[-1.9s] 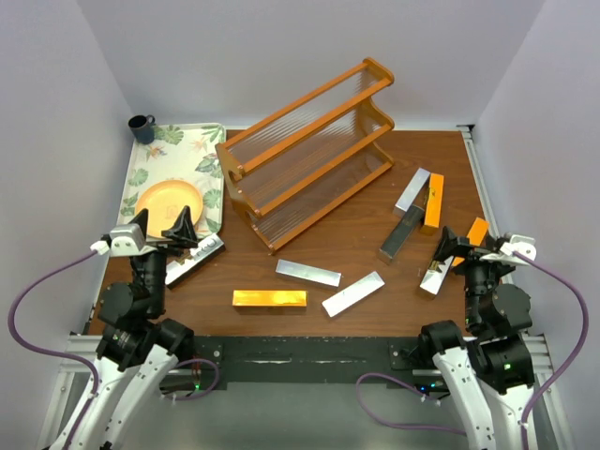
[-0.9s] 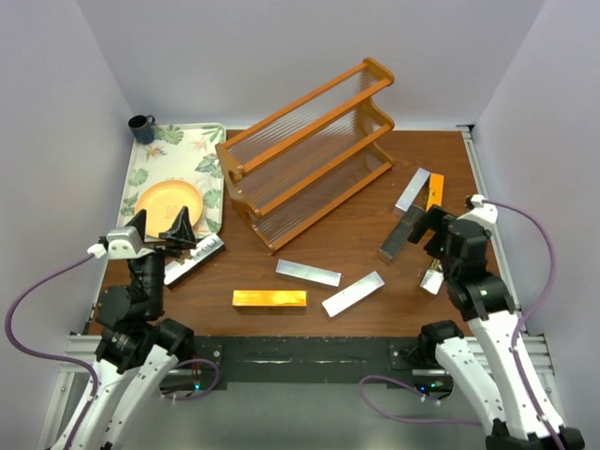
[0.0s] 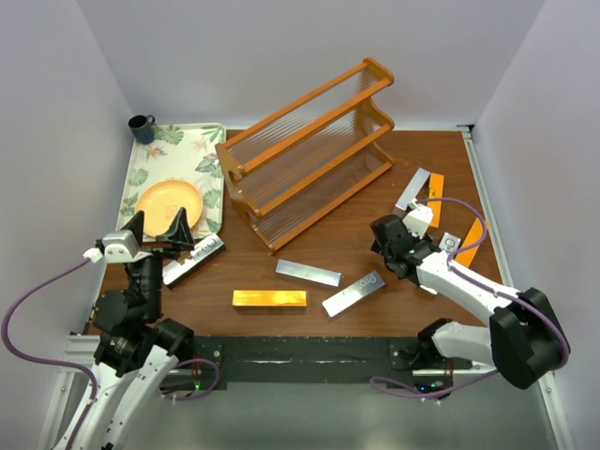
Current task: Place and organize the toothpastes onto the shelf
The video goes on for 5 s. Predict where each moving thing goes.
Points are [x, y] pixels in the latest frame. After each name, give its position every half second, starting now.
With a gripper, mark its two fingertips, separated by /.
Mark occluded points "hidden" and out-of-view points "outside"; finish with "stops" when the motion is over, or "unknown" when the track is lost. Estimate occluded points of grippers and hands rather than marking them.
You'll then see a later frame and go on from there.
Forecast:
black toothpaste box: [402, 233] [400, 233] [396, 231] [369, 207] [362, 187] [359, 171] [358, 160] stops
robot's left gripper: [142, 210]/[181, 207] [141, 211]/[180, 208] [141, 211]/[180, 208] [141, 211]/[180, 208] [141, 211]/[180, 209] [143, 211]/[182, 209] [151, 208]/[190, 208] stops
robot's right gripper: [384, 242]/[410, 253] [382, 244]/[399, 252] [385, 241]/[399, 246] [365, 228]/[379, 225] [360, 212]/[372, 206] [356, 184]/[367, 178] [361, 179]/[371, 173] [363, 171]/[376, 164] [361, 175]/[381, 162] [362, 186]/[386, 181] [354, 184]/[377, 183]

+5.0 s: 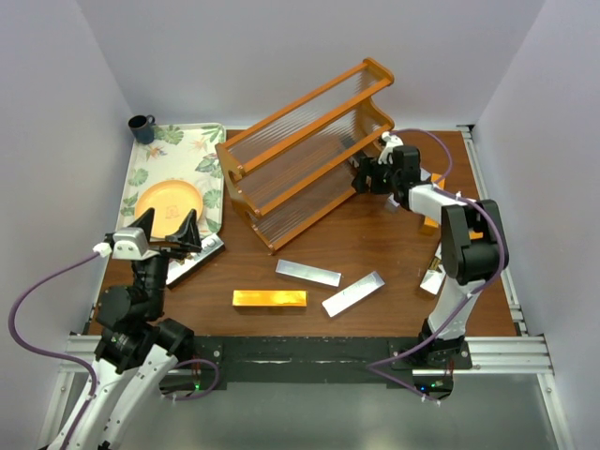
robot's left gripper: [153, 208]/[193, 209] [153, 208]/[192, 209] [153, 208]/[192, 209] [168, 205]/[206, 207] [185, 218]/[221, 216] [178, 230]/[212, 227] [181, 228]/[213, 234] [185, 234]/[214, 247] [189, 242]/[215, 260] [195, 248]/[215, 263] [198, 247]/[212, 257]
robot's right gripper: [354, 183]/[376, 182] [356, 175]/[378, 174] [359, 173]/[383, 173] [365, 188]/[394, 185] [367, 212]/[396, 207] [359, 215]/[388, 206] [352, 220]/[382, 208] stops

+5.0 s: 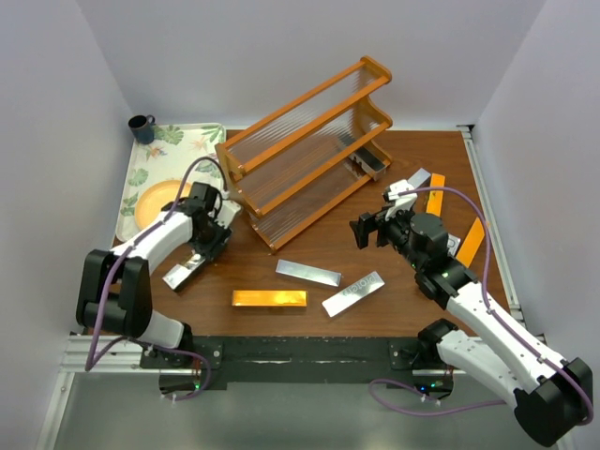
black and silver toothpaste box: [194, 262] [189, 251] [180, 225] [190, 215] [220, 228] [236, 232] [240, 234] [244, 238] [279, 238] [327, 235] [350, 206]
robot's left gripper: [198, 247]/[212, 257] [186, 232]/[201, 241] [163, 210]/[183, 212] [172, 204]/[190, 199] [205, 225]/[216, 217] [221, 230]/[227, 221] [228, 233]/[233, 225] [225, 235]/[234, 221] [179, 219]/[205, 208] [168, 221]/[203, 217] [181, 220]/[216, 224]
robot's right gripper: [351, 222]/[381, 208] [350, 222]/[380, 208] [333, 239]/[356, 217] [310, 259]/[325, 230] [276, 281]/[290, 249] [254, 273]/[272, 243] [255, 262]/[265, 247] [259, 262]/[267, 250] [288, 263]/[296, 251] [339, 254]/[350, 246] [355, 223]/[366, 217]

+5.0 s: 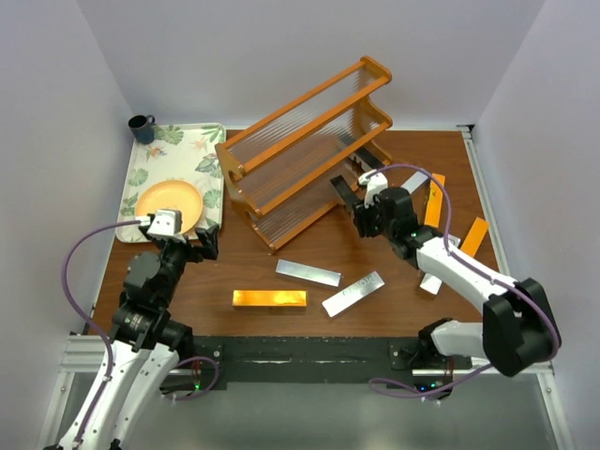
black and silver toothpaste box: [352, 202] [339, 181] [332, 175] stops
black and silver toothpaste box: [440, 264] [440, 264] [440, 264] [440, 264] [440, 264] [440, 264] [440, 264] [440, 264] [439, 264] [436, 264] [427, 258]
robot's left gripper: [181, 220]/[216, 224] [184, 218]/[219, 225] [187, 218]/[222, 225] [187, 218]/[222, 225] [187, 217]/[222, 225] [182, 218]/[218, 226] [181, 220]/[218, 229] [186, 223]/[222, 234] stops
robot's right gripper: [355, 220]/[366, 215] [345, 195]/[355, 190] [339, 190]/[348, 184] [336, 189]/[346, 183] [332, 190]/[353, 177] [367, 187]/[399, 183] [406, 232]/[438, 245] [421, 260]/[447, 283] [413, 273]/[436, 294] [413, 273]/[433, 289] [414, 273]/[428, 281]

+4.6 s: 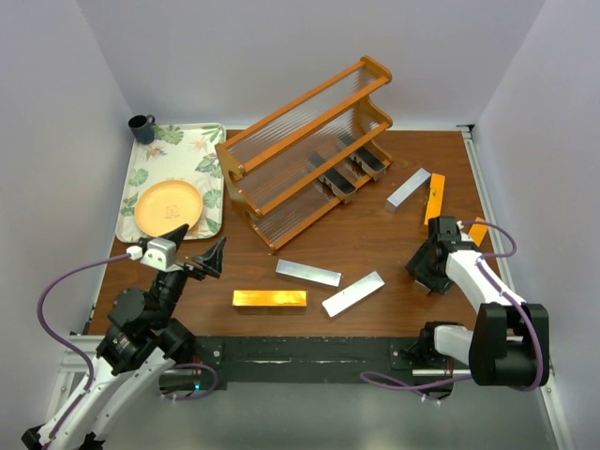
black and silver toothpaste box: [435, 263] [424, 255] [401, 246] [357, 237] [308, 249] [294, 248] [288, 248] [281, 251] [274, 253] stops
robot's left gripper: [188, 224]/[223, 235] [189, 224]/[225, 236] [199, 225]/[233, 237] [231, 223]/[259, 233] [263, 226]/[284, 226] [262, 230]/[282, 223] [271, 230]/[282, 226] [266, 234]/[275, 232] [255, 231]/[261, 232] [258, 229]/[260, 234] [261, 226]/[263, 232]
robot's right gripper: [413, 273]/[433, 288] [412, 272]/[427, 280] [395, 262]/[411, 265] [354, 266]/[368, 261] [314, 280]/[325, 269] [300, 278]/[310, 266] [295, 277]/[305, 265] [287, 281]/[308, 257] [298, 267]/[310, 246] [297, 274]/[302, 255] [296, 277]/[294, 260]

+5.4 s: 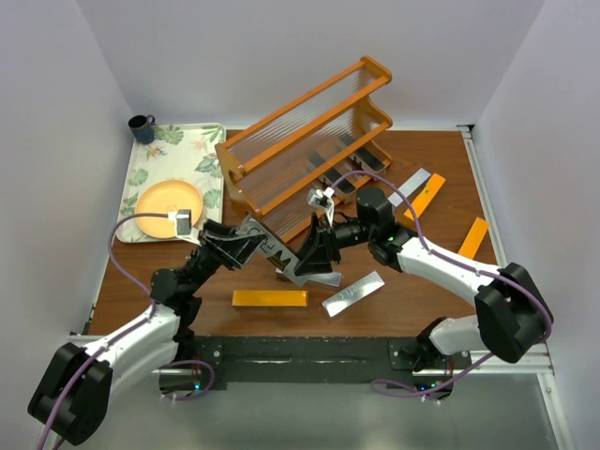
black and silver toothpaste box: [276, 249] [282, 248] [291, 245] [313, 227] [310, 217] [303, 214] [301, 214] [301, 214] [301, 214] [300, 213] [296, 208]
robot's left gripper: [263, 226]/[265, 232] [259, 218]/[265, 237] [215, 189]/[242, 196] [172, 204]/[209, 201] [167, 207]/[204, 203] [168, 208]/[206, 205] [171, 208]/[208, 206] stops
robot's right gripper: [295, 272]/[292, 261] [297, 274]/[295, 266] [311, 266]/[315, 257] [333, 248]/[342, 240] [324, 233]/[334, 225] [312, 229]/[322, 221] [303, 224]/[318, 212] [312, 235]/[329, 223] [307, 232]/[322, 221] [309, 233]/[319, 225] [304, 229]/[313, 221]

